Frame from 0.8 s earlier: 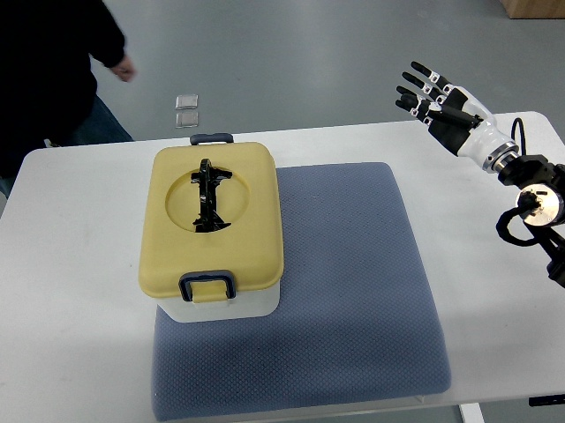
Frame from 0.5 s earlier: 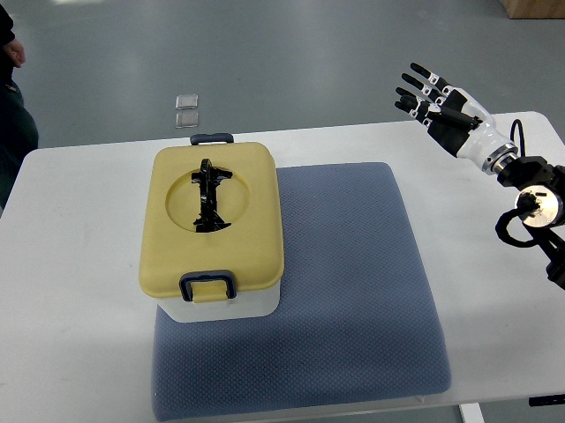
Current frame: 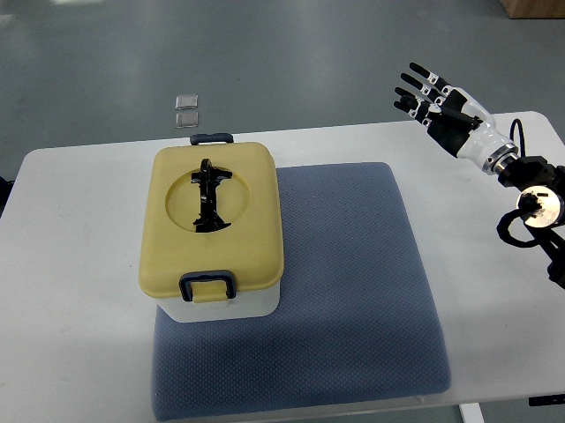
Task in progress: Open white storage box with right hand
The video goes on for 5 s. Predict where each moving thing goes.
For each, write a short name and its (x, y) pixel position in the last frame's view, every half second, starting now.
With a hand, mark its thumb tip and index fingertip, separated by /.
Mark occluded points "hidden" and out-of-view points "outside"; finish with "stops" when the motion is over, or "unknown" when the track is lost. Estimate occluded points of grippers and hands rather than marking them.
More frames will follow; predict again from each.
right black and white robot hand: (423, 112)/(411, 65) (425, 104)/(411, 56) (426, 95)/(411, 46) (428, 87)/(411, 37) (357, 85)/(328, 21) (282, 119)/(231, 44) (247, 150)/(170, 88) (243, 168)/(162, 133) (240, 185)/(153, 177) (237, 195)/(168, 199) (233, 194)/(188, 201)

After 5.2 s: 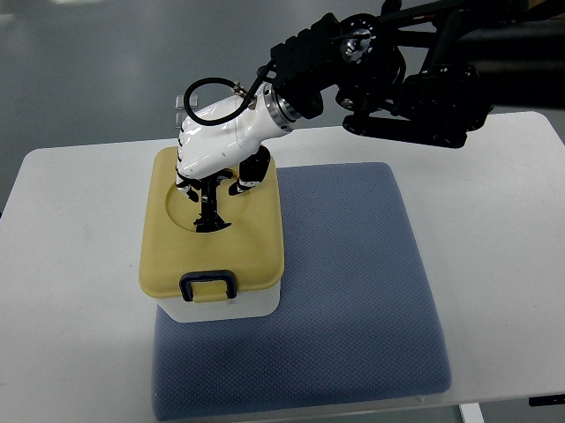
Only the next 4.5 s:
yellow lid with black handle: (212, 218) (211, 219) (218, 197) (232, 159) (307, 155) (395, 159) (365, 197) (351, 222) (348, 232) (348, 232)
right black and white robot hand: (231, 192)/(196, 200) (222, 191)/(195, 201) (228, 166)/(202, 174) (244, 124)/(216, 129) (322, 124)/(295, 127) (412, 135)/(389, 135) (384, 171)/(356, 169) (368, 198)/(332, 194) (370, 190)/(339, 174) (363, 92)/(353, 46)

